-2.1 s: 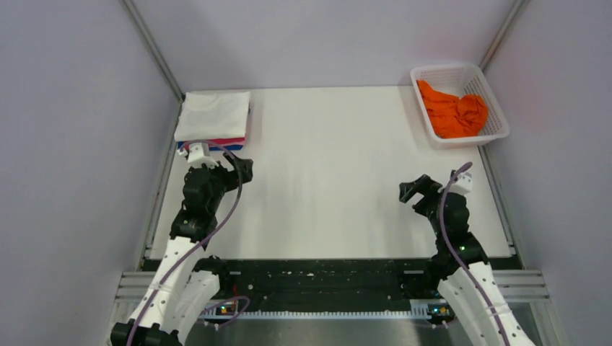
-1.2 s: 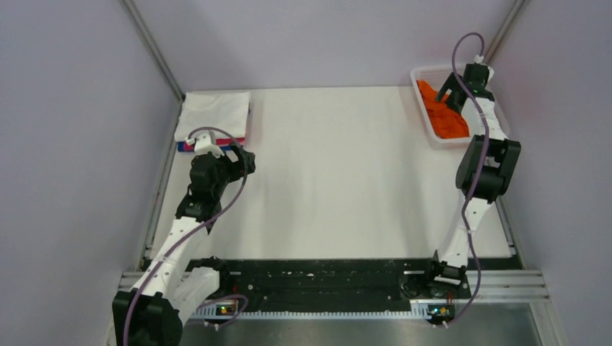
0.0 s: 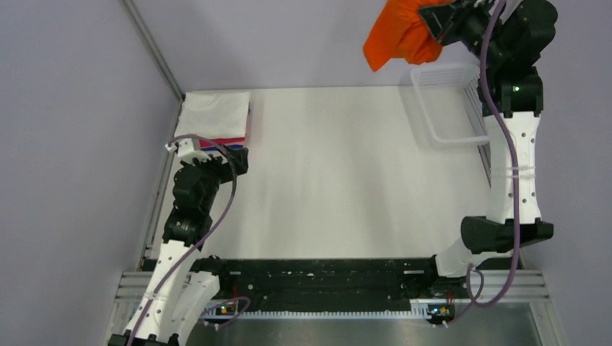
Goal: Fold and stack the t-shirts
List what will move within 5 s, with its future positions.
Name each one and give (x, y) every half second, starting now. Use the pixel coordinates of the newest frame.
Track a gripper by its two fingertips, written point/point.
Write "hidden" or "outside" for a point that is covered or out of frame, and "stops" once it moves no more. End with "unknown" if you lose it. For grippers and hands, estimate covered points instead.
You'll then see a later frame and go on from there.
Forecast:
orange t-shirt: (405, 31) (339, 165) (338, 178) (338, 178) (338, 178) (339, 178) (339, 177) (321, 178) (287, 187) (280, 192) (286, 176)
robot's left gripper: (222, 157)/(245, 148) (219, 168)/(241, 156) (243, 174)/(263, 163) (305, 190)/(321, 188) (318, 193)/(328, 192) (318, 195)/(327, 194) (325, 191)/(325, 191) (258, 146)/(258, 146) (222, 160)/(222, 160) (221, 161)/(221, 161) (183, 127)/(183, 127)
robot's right gripper: (422, 8)/(422, 8) (356, 130)/(365, 131) (379, 156)/(403, 161) (384, 172)/(407, 179) (388, 173)/(413, 181) (389, 173)/(414, 181) (389, 175)/(413, 183) (382, 176)/(405, 182) (340, 197)/(361, 196) (324, 210)/(325, 210) (386, 147)/(387, 147)

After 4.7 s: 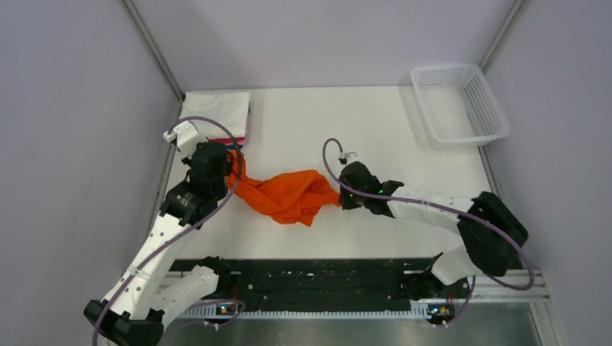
orange t-shirt: (282, 192) (290, 161) (283, 160) (301, 119) (305, 151) (303, 183) (303, 183) (307, 197) (310, 208) (314, 209) (317, 212)
robot's left gripper: (214, 152)/(214, 152) (154, 120)/(154, 120) (160, 93)/(160, 93) (189, 69)/(189, 69) (215, 185)/(222, 177) (228, 169)/(247, 152) (268, 171)/(289, 160) (284, 222)/(306, 214) (290, 190)/(313, 184) (289, 176)/(309, 167) (275, 184)/(295, 173)
robot's right gripper: (341, 199)/(341, 199) (424, 125)/(425, 125) (427, 104)/(427, 104) (441, 81)/(441, 81) (411, 167)/(424, 169) (394, 172)/(422, 179) (344, 199)/(369, 198) (333, 182)/(358, 179) (339, 188)/(364, 185) (365, 204)/(391, 207) (383, 215)/(407, 227)

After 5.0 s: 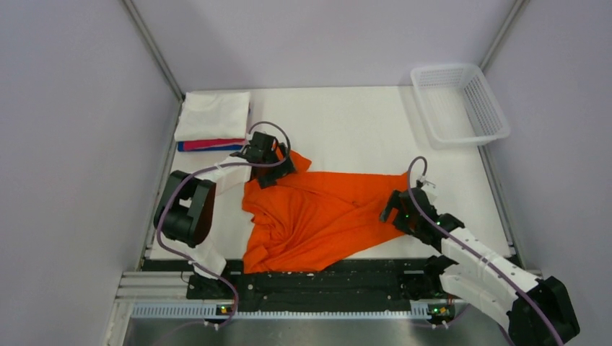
orange t-shirt: (317, 212) (318, 214) (318, 215) (318, 215) (318, 215) (318, 215) (318, 215) (318, 216) (318, 208) (311, 183) (305, 165)
robot's left gripper: (276, 183)/(296, 172) (261, 187)/(283, 176) (248, 154)/(266, 145) (254, 161)/(267, 156) (266, 160)/(266, 160) (265, 165)/(265, 165) (264, 163)/(264, 163) (262, 160)/(262, 160) (259, 154)/(259, 154) (215, 110)/(215, 110) (143, 110)/(143, 110)
robot's right gripper: (382, 215)/(407, 226) (388, 198)/(413, 209) (392, 182)/(419, 193) (394, 179)/(420, 190) (395, 179)/(421, 191) (396, 172)/(416, 181) (395, 169)/(407, 173) (395, 173)/(405, 176) (400, 178)/(401, 178) (428, 119)/(428, 119) (502, 108)/(502, 108)

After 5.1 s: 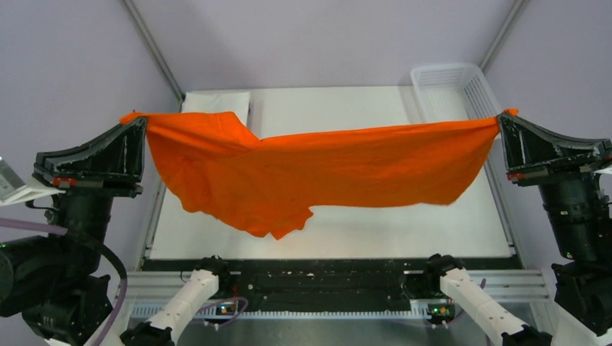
orange t-shirt: (308, 170) (317, 190) (322, 186) (325, 184) (325, 184) (325, 184) (325, 184) (326, 184) (326, 184) (326, 184) (326, 166)
robot's left gripper: (141, 111)/(141, 111) (188, 58)/(188, 58) (262, 93)/(262, 93) (260, 97)/(282, 91) (270, 142)/(293, 136) (267, 171)/(290, 164) (263, 159)/(287, 152) (260, 161)/(283, 153) (260, 165)/(283, 156) (267, 167)/(288, 157) (265, 148)/(285, 138)
robot's right gripper: (502, 109)/(502, 109) (470, 106)/(471, 106) (414, 118)/(414, 118) (388, 107)/(414, 113) (399, 168)/(424, 180) (407, 217)/(421, 228) (416, 221)/(417, 221) (423, 229)/(430, 231) (403, 193)/(431, 205) (384, 182)/(409, 192) (384, 166)/(408, 176)

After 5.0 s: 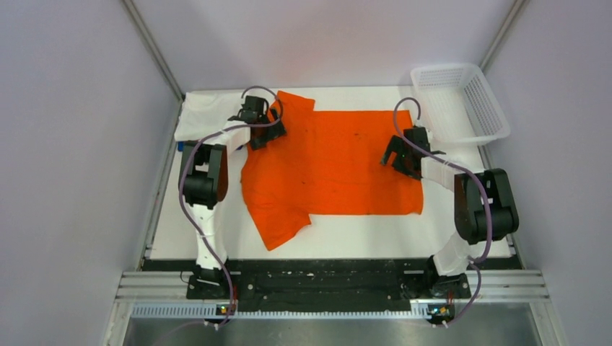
orange t-shirt: (326, 164) (326, 164) (326, 163) (326, 163) (326, 163) (326, 164) (326, 168) (330, 165) (330, 160) (329, 154) (328, 150)
robot's left gripper: (265, 146)/(285, 135) (263, 152)/(284, 142) (266, 215)/(289, 208) (261, 245)/(277, 241) (278, 238)/(278, 238) (271, 245)/(271, 245) (268, 254)/(268, 254) (283, 229)/(283, 229) (282, 174)/(282, 174) (274, 148)/(274, 148) (270, 136)/(270, 136)
robot's right gripper: (384, 163)/(407, 173) (391, 151)/(416, 162) (410, 177)/(432, 193) (410, 183)/(433, 201) (415, 188)/(437, 206) (414, 211)/(428, 225) (416, 213)/(422, 219) (420, 213)/(420, 213) (419, 192)/(419, 192) (419, 171)/(419, 171) (417, 160)/(417, 160)

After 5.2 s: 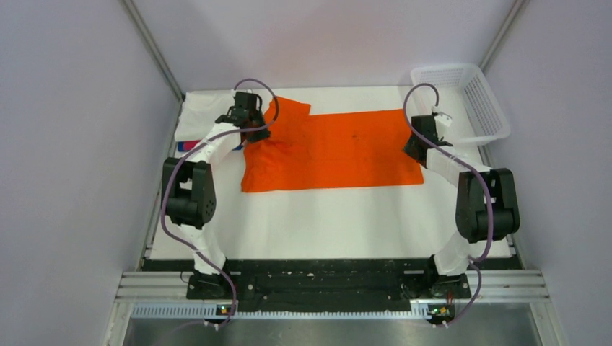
orange t-shirt: (328, 149) (328, 149) (327, 156) (324, 180) (322, 204) stops
robot's left gripper: (263, 137)/(269, 135) (261, 147)/(282, 136) (269, 174)/(289, 163) (259, 218)/(280, 206) (251, 228)/(272, 215) (250, 157)/(274, 146) (254, 135)/(272, 131) (261, 145)/(273, 142) (264, 144)/(272, 142) (269, 141)/(269, 140) (270, 142)/(270, 142)
robot's right gripper: (411, 149)/(421, 154) (378, 148)/(402, 156) (361, 164)/(384, 170) (362, 206)/(387, 213) (367, 215)/(392, 224) (387, 163)/(413, 176) (392, 163)/(418, 174) (392, 166)/(418, 177) (394, 160)/(420, 171) (393, 150)/(416, 159) (396, 151)/(411, 156)

